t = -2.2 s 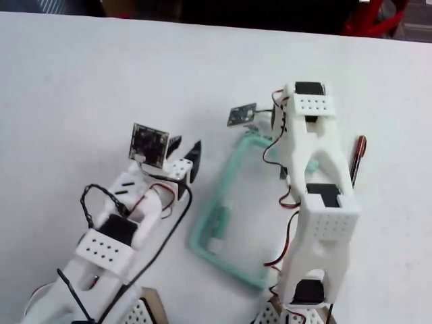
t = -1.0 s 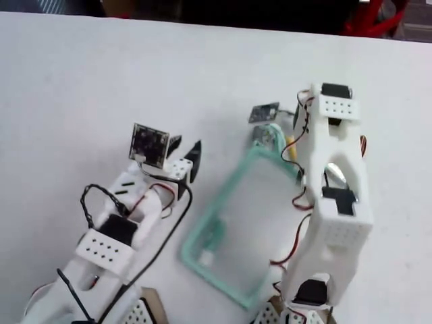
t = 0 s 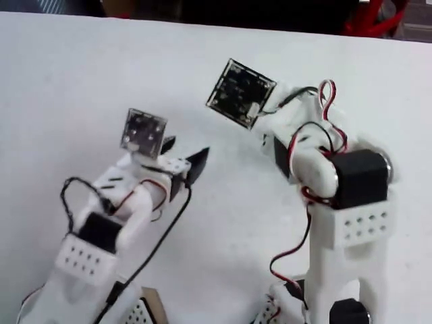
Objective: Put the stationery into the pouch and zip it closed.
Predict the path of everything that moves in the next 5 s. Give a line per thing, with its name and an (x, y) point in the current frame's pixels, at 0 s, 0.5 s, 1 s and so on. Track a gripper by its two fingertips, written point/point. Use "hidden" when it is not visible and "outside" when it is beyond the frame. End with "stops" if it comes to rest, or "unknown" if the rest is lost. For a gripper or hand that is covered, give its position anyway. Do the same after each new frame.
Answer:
translucent pouch with teal zipper: hidden hidden (262, 188) (265, 198) (267, 208) (267, 214) (264, 210) (265, 176) (259, 120) (241, 121) (220, 154)
left gripper: (175, 136)/(210, 147) (174, 145)/(208, 163) (173, 155)/(206, 180) (188, 160)/(218, 188) (203, 166)/(230, 197) (218, 176)/(238, 211) (197, 162)/(219, 195) (147, 156)/(180, 179) (141, 163)/(176, 181) (145, 162)/(180, 173) (144, 171)/(178, 184)
right gripper: (288, 148)/(299, 146) (279, 163)/(292, 159) (271, 178)/(284, 172) (269, 191)/(284, 186) (267, 204)/(284, 199) (266, 211)/(280, 204) (267, 203)/(280, 196) (258, 176)/(265, 167) (251, 116)/(263, 112) (230, 101)/(242, 95) (201, 146)/(211, 139)

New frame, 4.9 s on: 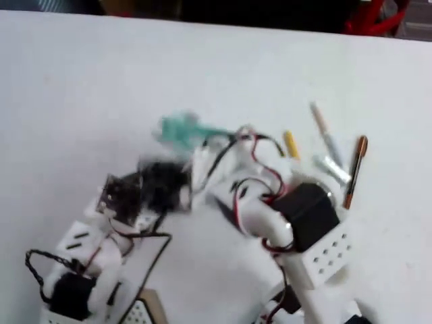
translucent pouch with teal zipper: (220, 153) (222, 160) (224, 168) (226, 176) (223, 174) (222, 173) (217, 165) (217, 158) (223, 155) (229, 153) (228, 147)
left gripper: (142, 169)/(177, 179) (149, 180)/(181, 202) (155, 192)/(185, 225) (162, 203)/(189, 248) (161, 184)/(196, 216) (172, 185)/(194, 202) (175, 177)/(189, 185) (178, 169)/(193, 176) (187, 166)/(202, 174) (196, 164)/(211, 171) (194, 159)/(215, 166)
right gripper: (200, 144)/(211, 137) (205, 153)/(215, 145) (211, 162)/(219, 154) (216, 170)/(223, 162) (213, 173)/(220, 165) (214, 171)/(222, 163) (207, 168)/(215, 151) (230, 159)/(243, 141) (279, 146)/(300, 135) (327, 133)/(356, 130) (296, 140)/(325, 136)

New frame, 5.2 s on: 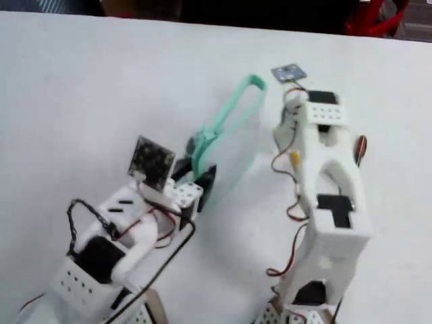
yellow pen: (297, 167) (297, 167) (303, 158) (309, 119) (273, 81) (254, 44) (248, 45) (251, 52) hidden hidden (229, 161)
left gripper: (194, 157)/(217, 164) (195, 153)/(219, 159) (196, 153)/(225, 159) (196, 154)/(225, 161) stops
right gripper: (283, 143)/(312, 139) (282, 142)/(304, 139) (294, 132)/(304, 130) (303, 90)/(315, 88) (262, 38)/(279, 36) (244, 0)/(262, 0) (247, 3)/(264, 3) (249, 16)/(266, 16) (245, 29)/(269, 24) (235, 38)/(271, 28) (308, 51)/(343, 49)

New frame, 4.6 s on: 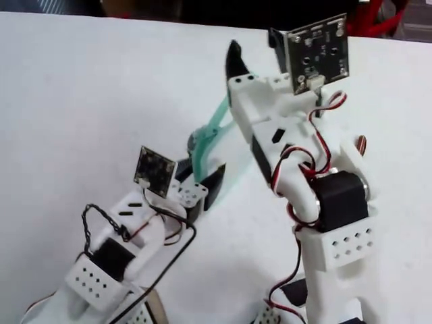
red and black pen: (354, 173) hidden hidden (354, 172) (352, 171) (355, 166) (365, 151) (362, 156) (337, 138) (309, 116) (277, 91)
right gripper: (234, 40)/(271, 28) (327, 54)/(361, 55) (351, 118)/(376, 120) (351, 147)/(370, 150) (353, 147)/(366, 150) (360, 139)/(370, 142) (372, 122)/(383, 124) (373, 116)/(383, 119) (341, 85)/(356, 88) (306, 59)/(324, 60) (269, 35)/(287, 35)

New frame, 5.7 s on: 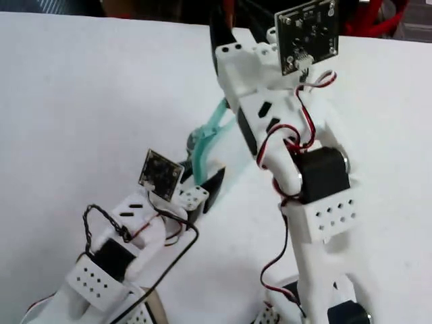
red and black pen: (234, 57) (228, 89) (225, 110) (226, 115) hidden (228, 159) stops
small white eraser: hidden hidden (327, 168) (327, 168) (327, 168) (327, 168) (327, 168) (327, 168) (327, 168) (325, 168) (317, 167)
right gripper: (217, 1)/(236, 0) (204, 42)/(221, 35) (197, 69)/(213, 60) (201, 74)/(219, 63) (234, 69)/(257, 58) (307, 54)/(333, 51) (330, 107)/(356, 108) (330, 138)/(352, 141) (327, 146)/(346, 149) (329, 148)/(341, 150) (321, 147)/(333, 149)

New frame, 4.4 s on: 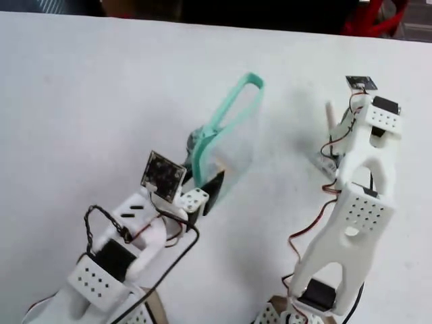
translucent pouch with teal zipper: (227, 144) (227, 144) (227, 144) (246, 168) (264, 188) (259, 177) (250, 166) (242, 155) (237, 148) stops
yellow pen: (229, 161) (229, 161) (229, 161) (232, 172) (234, 184) hidden hidden hidden (228, 174) stops
red and black pen: (228, 159) (228, 159) (228, 159) (235, 173) (242, 187) hidden hidden hidden (235, 169) stops
pink and gray pen: (334, 139) hidden hidden hidden hidden hidden hidden hidden hidden hidden (337, 90)
small white eraser: (327, 168) (319, 168) (310, 167) stops
left gripper: (196, 163)/(225, 170) (197, 164)/(224, 172) (197, 166)/(224, 173) (214, 196)/(232, 209) (227, 220)/(237, 236) (217, 206)/(232, 220) (211, 191)/(229, 203) (204, 176)/(227, 187) (200, 167)/(224, 177) stops
right gripper: (331, 148)/(342, 150) (323, 147)/(334, 149) (315, 146)/(326, 148) (312, 146)/(323, 147) (312, 146)/(323, 147) (313, 146)/(324, 147) (316, 145)/(327, 147) (318, 145)/(330, 148) (322, 143)/(334, 146) (327, 139)/(340, 143) (315, 114)/(330, 117)

